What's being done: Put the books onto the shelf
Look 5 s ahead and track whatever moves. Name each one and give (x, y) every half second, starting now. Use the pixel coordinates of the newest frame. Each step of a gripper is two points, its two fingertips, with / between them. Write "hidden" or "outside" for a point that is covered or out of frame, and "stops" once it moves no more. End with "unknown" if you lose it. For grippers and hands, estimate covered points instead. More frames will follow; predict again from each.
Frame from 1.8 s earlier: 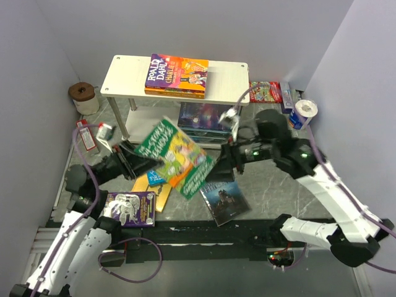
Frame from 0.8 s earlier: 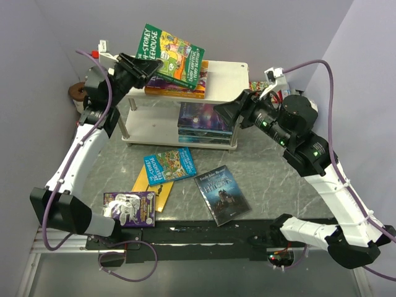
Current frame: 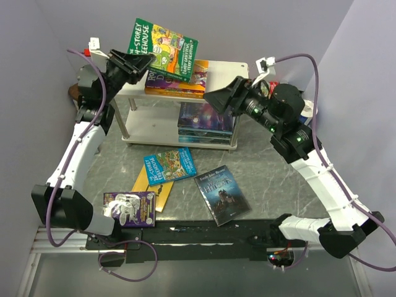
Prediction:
green Treehouse book: (163, 50) (166, 49) (168, 48) (171, 47) (185, 49) (181, 53) (183, 53) (181, 54) (179, 56) (176, 58) (176, 59)
robot's left gripper: (152, 58)/(153, 55) (149, 48)/(148, 45) (155, 52)/(154, 49) (158, 55)/(158, 52) (148, 62)/(148, 55) (149, 62)/(149, 60) (150, 62)/(150, 61) (146, 61)/(146, 60) (147, 64)/(146, 59) (141, 67)/(142, 58) (136, 60)/(137, 52)
robot's right gripper: (205, 94)/(219, 94) (201, 77)/(208, 83) (194, 64)/(200, 70) (192, 62)/(193, 64) (204, 59)/(206, 62) (202, 61)/(203, 64) (203, 62)/(205, 67) (206, 62)/(209, 67) (208, 64)/(208, 65) (205, 65)/(206, 67) (204, 65)/(205, 67)

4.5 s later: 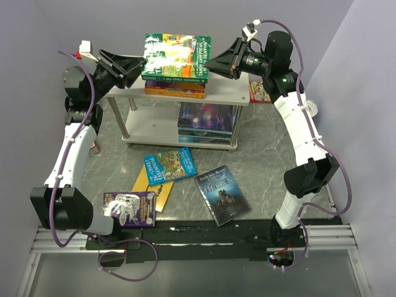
green Treehouse book: (176, 58) (176, 59) (178, 60) (180, 62) (181, 65) (181, 66) (181, 67) (181, 67) (181, 66) (179, 67) (176, 67)
robot's left gripper: (142, 67)/(143, 58) (136, 60)/(137, 52) (136, 61)/(137, 53) (138, 64)/(138, 54) (136, 63)/(136, 54) (127, 67)/(128, 56) (139, 63)/(142, 57) (141, 65)/(146, 59) (145, 66)/(149, 61) (147, 69)/(151, 64) (145, 70)/(148, 66)
robot's right gripper: (205, 65)/(206, 67) (204, 65)/(205, 67) (205, 68)/(206, 70) (207, 68)/(208, 71) (207, 71)/(209, 76) (222, 68)/(226, 75) (214, 77)/(219, 79) (208, 79)/(214, 82) (205, 78)/(209, 80) (202, 79)/(207, 81) (201, 80)/(205, 82)

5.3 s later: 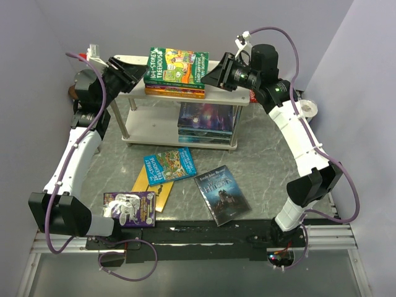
dark Wuthering Heights book: (222, 195) (222, 195) (222, 195) (222, 195) (222, 195) (221, 195) (217, 198) (214, 205) (209, 208) (198, 194) (182, 168)
robot's left gripper: (145, 71)/(148, 67) (145, 71)/(148, 67) (143, 74)/(149, 67) (107, 100)/(114, 87) (154, 175)/(163, 167) (184, 201)/(199, 196) (200, 211)/(212, 206) (208, 224)/(215, 219) (208, 221)/(209, 219) (198, 215)/(199, 214) (186, 185)/(188, 184)
robot's right gripper: (201, 80)/(206, 82) (201, 81)/(206, 82) (202, 82)/(208, 84) (221, 114)/(228, 114) (220, 185)/(232, 185) (228, 190)/(243, 193) (227, 196)/(238, 200) (227, 204)/(234, 207) (226, 212)/(232, 214) (230, 189)/(237, 192) (224, 184)/(227, 187)

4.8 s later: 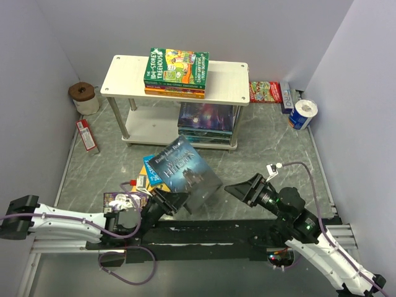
dark Wuthering Heights book: (185, 173) (180, 162) (180, 159) (185, 158) (191, 159) (192, 160) (197, 165) (198, 170) (196, 162) (191, 152) (188, 148)
robot's left gripper: (190, 191)/(191, 191) (190, 179)/(191, 179) (192, 177)/(194, 176) (189, 172)/(190, 171) (199, 177)/(200, 176) (183, 175)/(184, 173) (165, 170)/(165, 167) (170, 170)/(170, 170) (174, 162)/(175, 161) (164, 148)/(164, 146) (161, 143)/(161, 141)
robot's right gripper: (225, 187)/(230, 191) (215, 184)/(219, 188) (209, 182)/(213, 183) (211, 183)/(213, 180) (204, 177)/(205, 176) (210, 173)/(209, 173) (217, 174)/(216, 175) (219, 179)/(219, 179) (220, 166)/(219, 168) (226, 151)/(237, 153) (228, 152)/(239, 154)

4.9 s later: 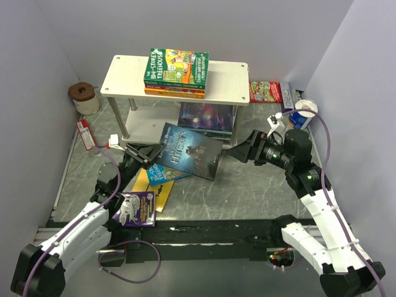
dark Wuthering Heights book: (189, 152) (183, 134) (184, 122) (187, 111) (192, 111) (198, 110) (202, 110) (203, 110) (201, 111) stops
robot's left gripper: (163, 144)/(163, 142) (157, 131)/(156, 129) (158, 117)/(157, 114) (165, 106)/(164, 103) (171, 110)/(171, 107) (176, 107)/(176, 104) (183, 108)/(183, 103) (181, 112)/(183, 105) (175, 117)/(180, 110) (175, 116)/(180, 110) (172, 122)/(179, 115)
robot's right gripper: (228, 150)/(240, 152) (229, 153)/(240, 155) (232, 153)/(243, 154) stops

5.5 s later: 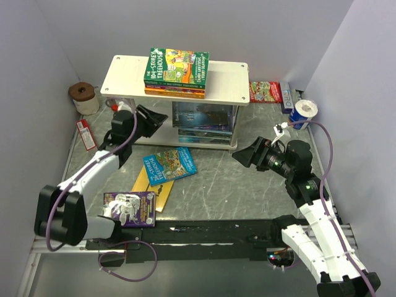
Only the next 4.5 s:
robot's left gripper: (161, 123)/(166, 116) (162, 123)/(162, 123) (163, 130)/(163, 130) (159, 118)/(159, 118) (167, 111)/(167, 111) (172, 108)/(172, 108) (175, 105)/(175, 105) (179, 101)/(179, 101) (181, 101)/(181, 101) (168, 100)/(168, 100)
robot's right gripper: (233, 154)/(245, 156) (238, 150)/(250, 153) (249, 146)/(254, 149) (248, 142)/(253, 145) (247, 142)/(252, 145) (245, 141)/(251, 144) (245, 141)/(251, 144) (246, 139)/(252, 143) stops

